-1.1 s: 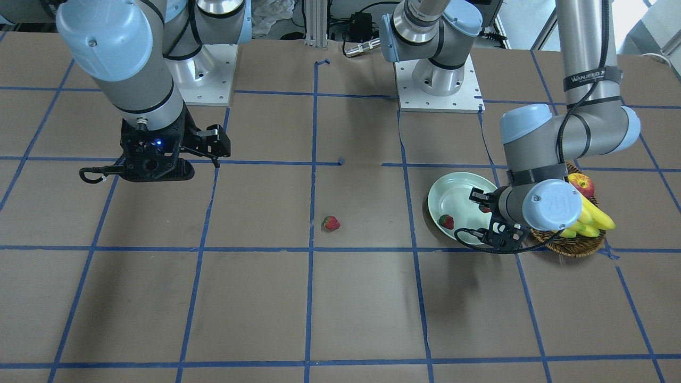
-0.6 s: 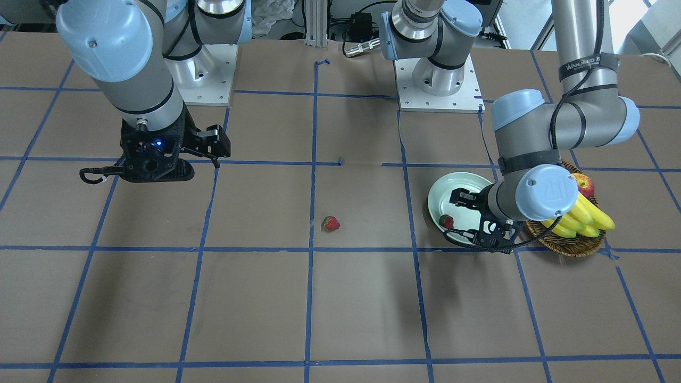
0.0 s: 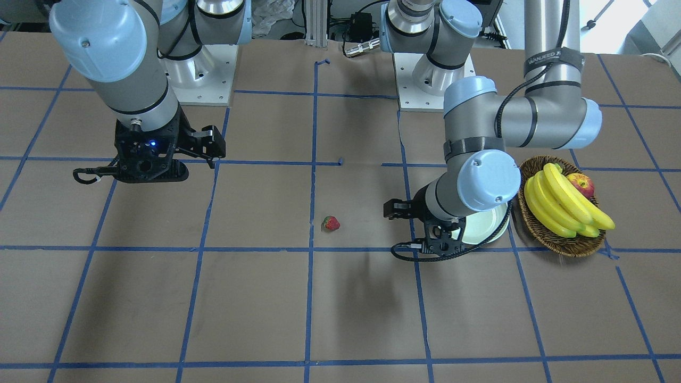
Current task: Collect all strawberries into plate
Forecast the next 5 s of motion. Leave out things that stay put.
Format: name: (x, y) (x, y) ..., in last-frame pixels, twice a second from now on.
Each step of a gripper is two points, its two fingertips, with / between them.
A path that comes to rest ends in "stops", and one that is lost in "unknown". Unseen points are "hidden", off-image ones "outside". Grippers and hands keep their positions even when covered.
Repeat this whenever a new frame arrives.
red strawberry: (331, 223) hidden hidden hidden hidden hidden hidden hidden hidden (460, 230) (460, 230)
robot's left gripper: (427, 216)/(393, 215) (368, 212)/(336, 215) (345, 222)/(316, 227) (337, 224)/(321, 226) (342, 222)/(329, 224) (375, 217)/(361, 217) (435, 214)/(421, 213) (472, 208)/(459, 206) (492, 213)/(464, 209) (497, 217)/(454, 218) (469, 188)/(423, 189)

